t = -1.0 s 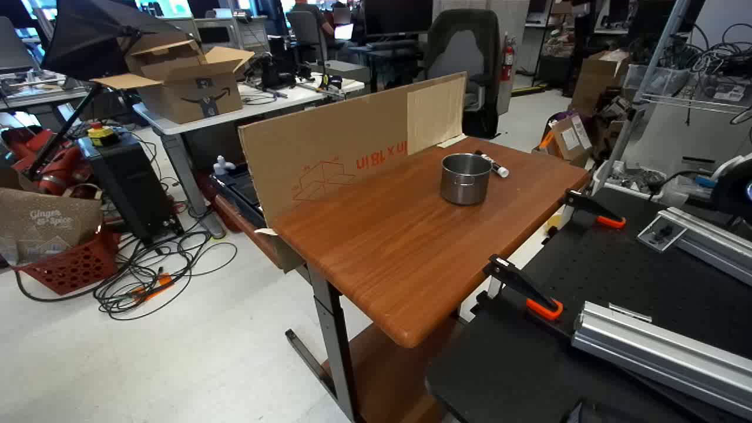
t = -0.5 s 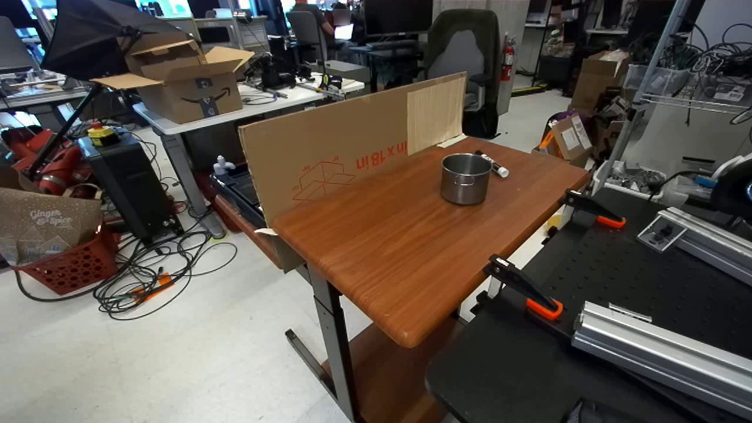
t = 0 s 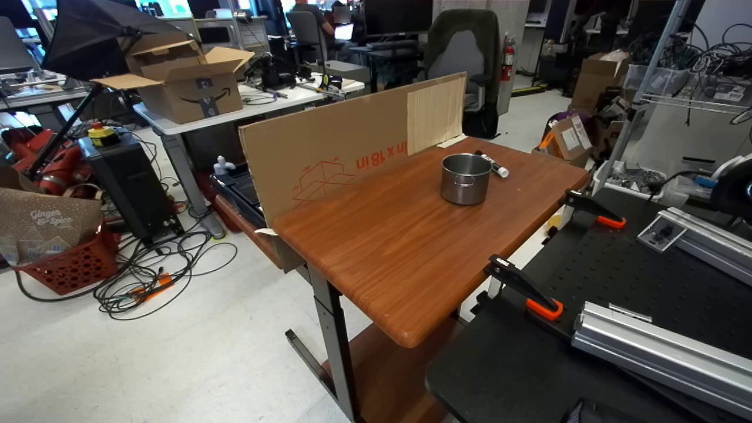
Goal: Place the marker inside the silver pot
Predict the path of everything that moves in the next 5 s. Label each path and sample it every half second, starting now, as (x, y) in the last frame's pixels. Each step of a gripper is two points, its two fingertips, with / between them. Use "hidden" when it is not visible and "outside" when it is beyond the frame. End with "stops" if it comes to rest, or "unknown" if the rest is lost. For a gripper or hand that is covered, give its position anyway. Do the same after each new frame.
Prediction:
white marker with black cap: (491, 163) (491, 163) (491, 163) (491, 163) (491, 163) (491, 163) (491, 163) (494, 163) (487, 151) (478, 135) (469, 126)
gripper: (602, 50)/(565, 67) (592, 83)/(555, 95) (566, 113)/(530, 122) (537, 131)/(502, 136) (518, 139)/(485, 144) (505, 145)/(472, 150) (496, 154)/(475, 158) (489, 157)/(482, 158) (495, 149)/(489, 151) (475, 127)/(468, 128) (461, 113)/(453, 114)

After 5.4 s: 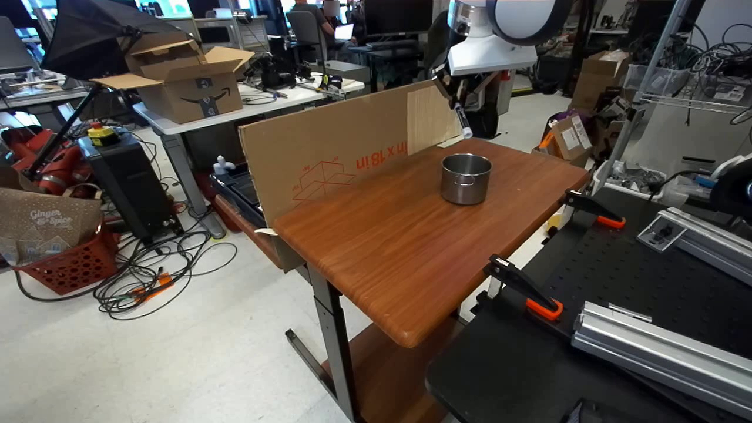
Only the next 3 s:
white marker with black cap: (462, 120) (457, 124) (458, 137) (459, 150) (461, 163) stops
gripper: (460, 105)/(452, 106) (454, 107)/(446, 109) (454, 120)/(446, 122) (455, 133)/(447, 135) (458, 143)/(447, 146) (472, 139)/(438, 148) (475, 135)/(435, 146)

